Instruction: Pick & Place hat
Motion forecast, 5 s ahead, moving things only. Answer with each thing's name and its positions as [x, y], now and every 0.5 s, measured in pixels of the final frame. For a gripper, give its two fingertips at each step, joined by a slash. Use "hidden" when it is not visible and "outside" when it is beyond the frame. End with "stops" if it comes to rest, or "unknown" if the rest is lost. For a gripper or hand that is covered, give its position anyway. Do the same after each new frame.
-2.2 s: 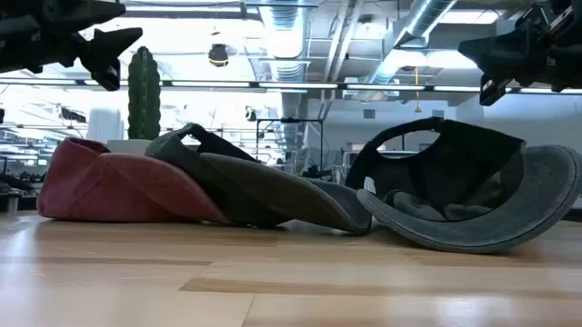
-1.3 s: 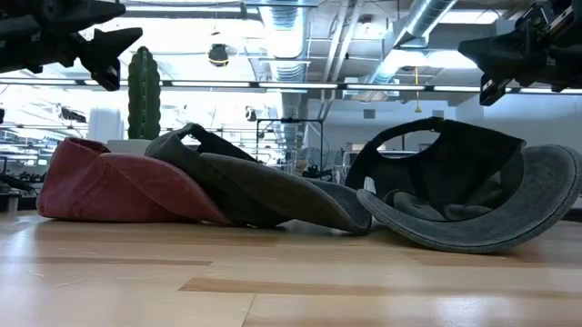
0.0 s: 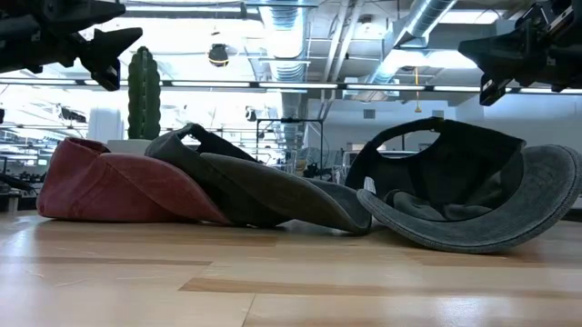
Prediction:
robot's left gripper: [140, 33]/[125, 14] [140, 33]/[125, 14] [140, 33]/[125, 15] [147, 52]/[133, 39] [171, 106]/[162, 98] [176, 93]/[168, 84] [177, 91]/[168, 81] stops
robot's right gripper: [457, 51]/[457, 51] [457, 51]/[457, 51] [457, 49]/[457, 49] [461, 33]/[461, 33] [458, 70]/[458, 70] [463, 74]/[463, 74] [509, 30]/[509, 30] [548, 16]/[548, 16] outside [538, 127]/[538, 127] [555, 134]/[527, 133]

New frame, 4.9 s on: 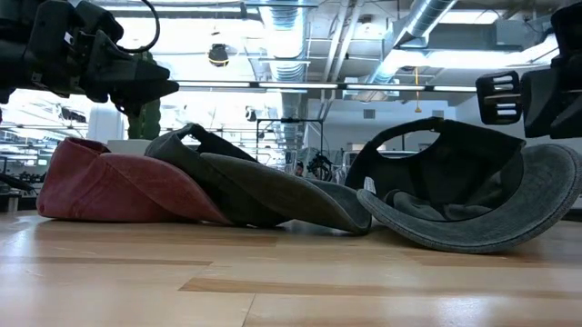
dark grey baseball cap: [467, 186] [467, 187] [462, 186] [453, 184] [434, 122] [397, 84] [379, 81] [368, 88] [338, 92] [331, 89] [336, 82]
robot's left gripper: [177, 86]/[169, 77] [177, 86]/[169, 77] [177, 87]/[169, 77] [177, 86]/[169, 77] [177, 86]/[169, 77] [178, 77]/[170, 66] [179, 61]/[171, 48] [183, 48]/[175, 35] [228, 42]/[223, 37] [233, 50]/[227, 49] [224, 67]/[216, 69]
robot's right gripper: [549, 132]/[528, 132] [548, 154]/[515, 149] [543, 157]/[513, 151] [528, 167]/[525, 166] [496, 87]/[496, 87] [437, 3]/[437, 3] [398, 18]/[398, 18] [388, 16]/[388, 16] [351, 18]/[351, 18] [349, 14]/[348, 14] outside

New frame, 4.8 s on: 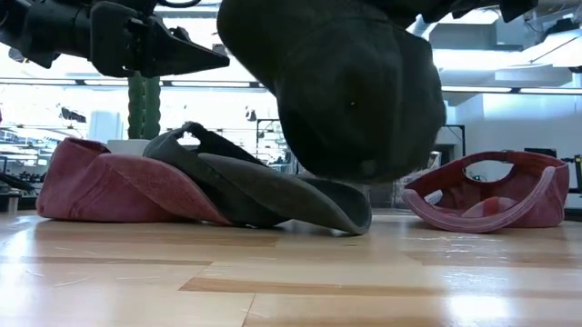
dark grey baseball cap: [336, 77] [335, 89] [333, 93] [332, 89] [332, 84] [330, 79] [313, 42] [296, 19] [292, 36] [296, 19] [300, 0]
robot's left gripper: [227, 62]/[221, 63] [221, 59]/[213, 61] [227, 39]/[222, 42] [238, 33]/[234, 35] [266, 47]/[264, 49] [265, 44]/[264, 44] [237, 4]/[237, 4] outside [224, 1]/[224, 0] outside outside
robot's right gripper: outside [350, 12]/[350, 12] [348, 20]/[348, 20] [344, 9]/[344, 9] [346, 9]/[345, 9] [342, 8]/[339, 13] outside outside outside outside/[385, 4] [389, 53]/[390, 53]

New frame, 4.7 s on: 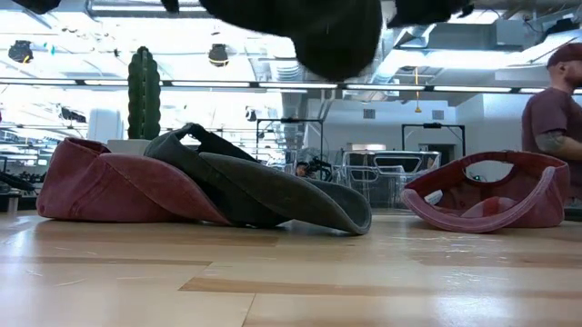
dark grey baseball cap: [300, 0] [301, 0] [301, 0] [303, 0] [311, 3] [320, 9] [323, 16] [321, 31] [318, 45] [319, 44] [324, 34]
robot's left gripper: outside outside outside outside outside outside outside outside [257, 6]/[257, 6] [257, 0]/outside outside
robot's right gripper: [388, 28]/[399, 28] [379, 59]/[379, 59] [318, 37]/[318, 37] outside outside [321, 28]/[330, 27] [353, 35]/[363, 31] [400, 38]/[409, 40] [401, 46]/[403, 56] [416, 18]/[409, 36] [410, 21]/[399, 47]

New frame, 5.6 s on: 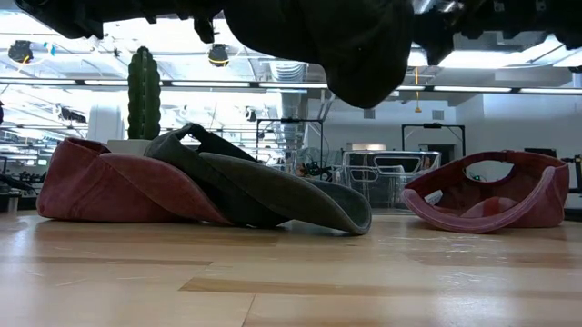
dark grey baseball cap: [327, 27] [327, 25] [326, 26] [332, 34] [395, 46] [472, 57] [477, 72] [486, 79] [472, 74] [432, 59] [432, 36]
robot's left gripper: outside outside outside [257, 20]/[253, 6] [256, 53]/[255, 42] [257, 23]/[249, 8] outside [332, 13]/outside [342, 1]/outside outside outside
robot's right gripper: outside/[385, 18] outside/[379, 2] outside outside outside outside outside outside outside outside outside

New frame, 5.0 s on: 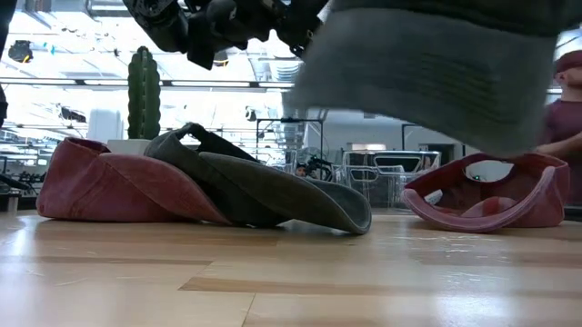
dark grey baseball cap: [432, 36] [384, 65] [395, 23] [419, 0] [382, 2] [365, 12] [364, 25] [349, 32] [330, 37] [318, 27] [311, 7]
robot's left gripper: outside outside outside [341, 5]/outside outside outside [335, 24]/[334, 23] [332, 11]/[331, 10] [301, 32]/[300, 31] [277, 39]/[276, 38] outside
robot's right gripper: outside outside outside outside outside outside outside outside outside outside outside/[361, 0]

